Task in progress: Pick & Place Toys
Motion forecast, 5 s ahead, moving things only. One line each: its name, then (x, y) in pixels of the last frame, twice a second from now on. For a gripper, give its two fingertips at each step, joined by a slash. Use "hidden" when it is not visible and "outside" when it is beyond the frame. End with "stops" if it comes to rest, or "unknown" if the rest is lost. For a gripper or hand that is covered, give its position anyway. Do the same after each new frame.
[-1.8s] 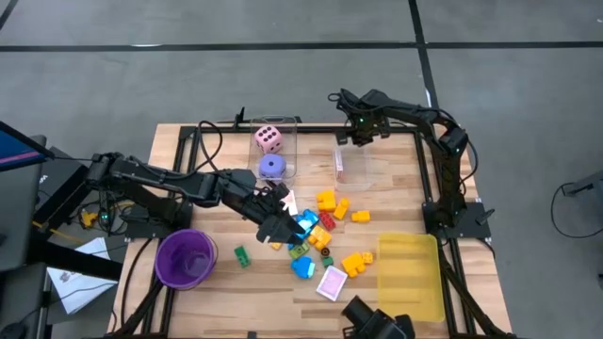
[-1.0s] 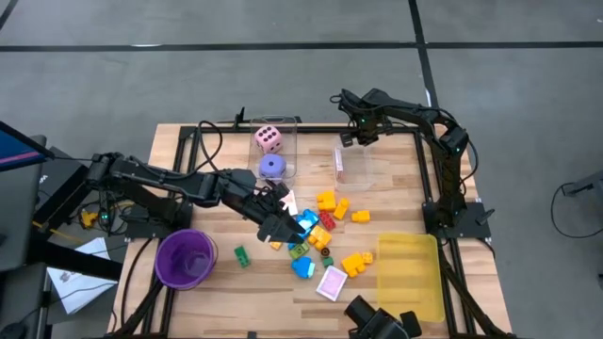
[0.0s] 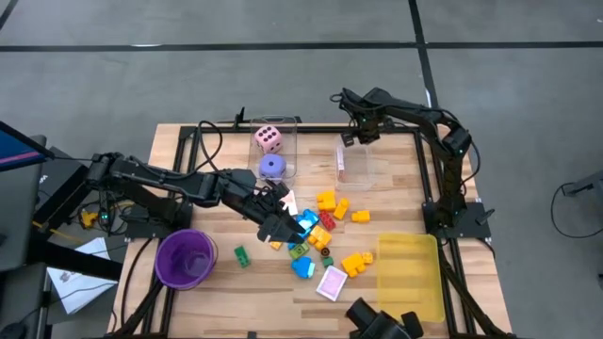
robot's left gripper: (305, 234)/(304, 242) (305, 234)/(304, 243) (305, 233)/(304, 242) (311, 223)/(307, 233) (316, 213)/(308, 225) (316, 190)/(311, 212) (301, 177)/(297, 199) (295, 179)/(292, 202) (293, 192)/(287, 215) stops
robot's right gripper: (367, 143)/(367, 143) (362, 127)/(362, 127) (386, 112)/(386, 112) (400, 125)/(400, 125) (394, 130)/(395, 129) (389, 151)/(395, 141) (372, 186)/(384, 177) (349, 221)/(365, 211) (351, 235)/(362, 220) (338, 246)/(339, 226) (326, 257)/(327, 238)

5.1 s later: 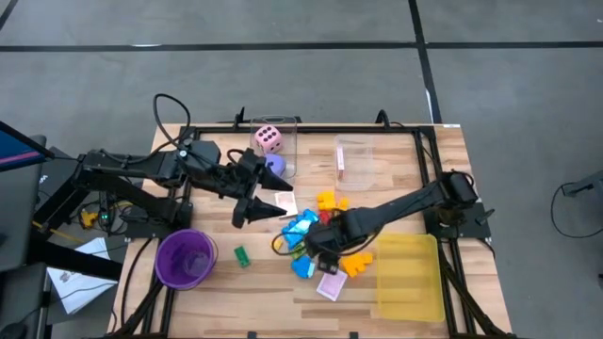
robot's left gripper: (293, 191)/(287, 213) (293, 195)/(285, 218) (293, 196)/(285, 218) (293, 196)/(285, 217) (292, 197)/(284, 218) (292, 197)/(284, 219) (293, 197)/(285, 218) (293, 193)/(286, 214) (293, 192)/(286, 213) (294, 184)/(289, 204) (294, 181)/(291, 200)
robot's right gripper: (324, 254)/(330, 237) (317, 249)/(331, 240) (320, 257)/(334, 247) (318, 258)/(331, 249) (321, 256)/(327, 252) (327, 251)/(333, 247) (346, 244)/(353, 238) (389, 267)/(394, 260) (425, 298)/(431, 291) (431, 311)/(436, 303) (432, 317)/(436, 308)

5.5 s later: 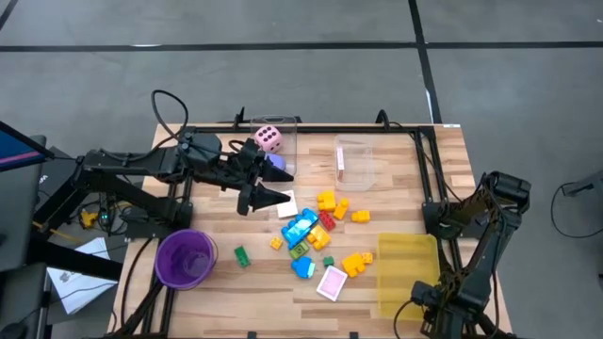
robot's right gripper: (433, 318)/(437, 306) (435, 311)/(440, 297) (427, 277)/(434, 268) (415, 241)/(416, 240) (407, 241)/(407, 241) (388, 243)/(388, 243) (381, 246)/(381, 246) (379, 245)/(379, 245) (385, 243)/(385, 243) (363, 228)/(363, 228) (363, 225)/(363, 223)

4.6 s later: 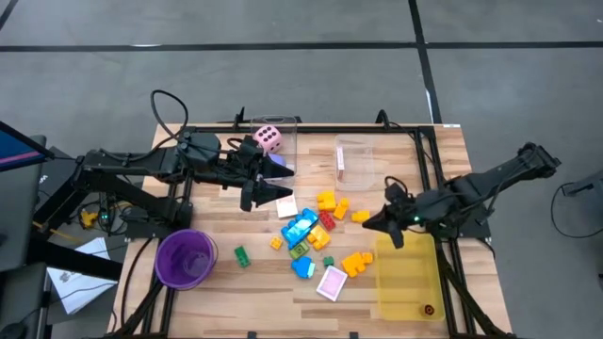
robot's left gripper: (295, 174)/(294, 192) (294, 175)/(294, 192) (292, 172)/(295, 189) (283, 215)/(286, 233) (266, 242)/(253, 266) (251, 250)/(237, 271) (253, 251)/(241, 271) (250, 254)/(239, 273) (248, 252)/(239, 270) (249, 251)/(241, 265) (252, 249)/(247, 261)

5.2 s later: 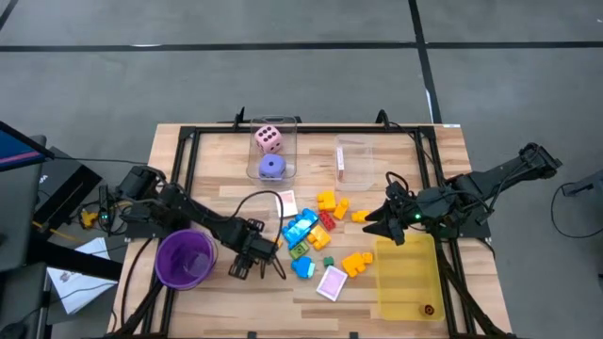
long green toy brick: hidden hidden hidden (292, 218) (310, 184) (312, 161) (310, 155) stops
robot's left gripper: (253, 248)/(250, 258) (255, 244)/(253, 253) (262, 242)/(263, 251) (294, 203)/(299, 208) (308, 178)/(312, 176) (305, 152)/(305, 147) stops
robot's right gripper: (363, 230)/(365, 220) (363, 230)/(365, 220) (363, 230)/(365, 220) (359, 223)/(360, 213) (353, 205)/(357, 193) (344, 180)/(351, 162) (318, 176)/(326, 158) (309, 169)/(318, 152) (309, 167)/(318, 151) (312, 162)/(315, 156) (312, 162)/(315, 157)

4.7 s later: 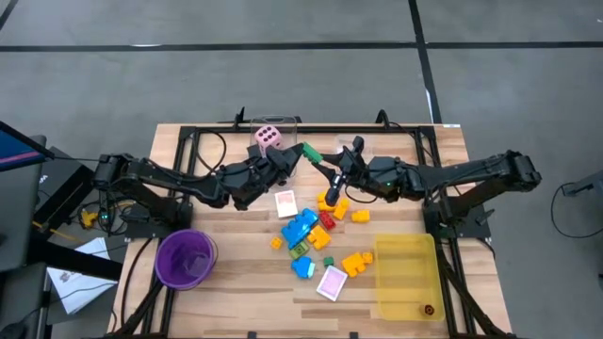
long green toy brick: (312, 153) (311, 153) (331, 153) (360, 199) (389, 239) (409, 268) hidden hidden hidden hidden hidden
robot's left gripper: (304, 151)/(304, 146) (301, 149)/(303, 143) (290, 148)/(296, 158) (292, 174)/(293, 190) (292, 174)/(293, 189) (292, 174)/(293, 188) (292, 170)/(294, 184) stops
robot's right gripper: (312, 162)/(315, 156) (312, 163)/(315, 157) (332, 161)/(334, 157) (358, 200)/(359, 197) (395, 241)/(396, 238) (412, 270)/(415, 266) (417, 299)/(418, 294) (425, 305)/(425, 299) (422, 307)/(422, 302) stops

